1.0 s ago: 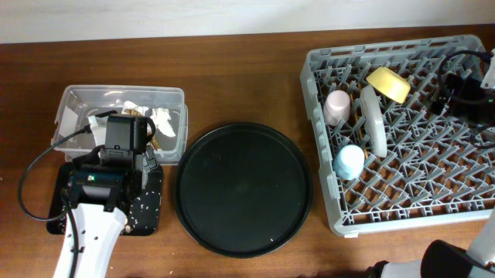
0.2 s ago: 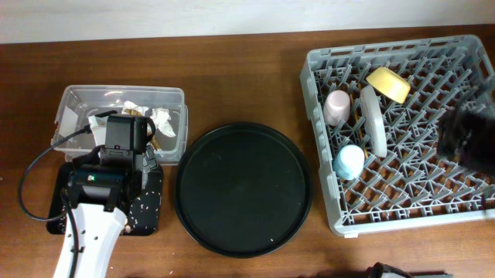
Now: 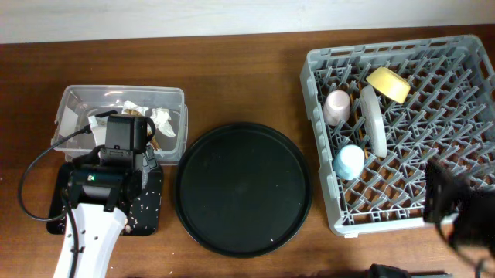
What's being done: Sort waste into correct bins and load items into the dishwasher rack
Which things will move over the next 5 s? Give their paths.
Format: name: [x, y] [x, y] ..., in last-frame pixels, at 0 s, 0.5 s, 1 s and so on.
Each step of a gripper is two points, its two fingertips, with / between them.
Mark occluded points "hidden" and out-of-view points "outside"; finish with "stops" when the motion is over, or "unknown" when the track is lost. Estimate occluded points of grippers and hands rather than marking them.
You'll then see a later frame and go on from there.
robot's left gripper: [90, 165]/[135, 150] [90, 165]/[135, 150] [90, 165]/[135, 150] [90, 165]/[135, 150] [90, 165]/[135, 150] [86, 166]/[131, 149] [57, 196]/[108, 171] [110, 163]/[151, 160] [129, 180]/[165, 174] [131, 178]/[172, 177] [131, 178]/[172, 177]
robot's right gripper: [428, 161]/[493, 167] [393, 186]/[455, 175] [353, 163]/[398, 152] [336, 173]/[374, 164] stops

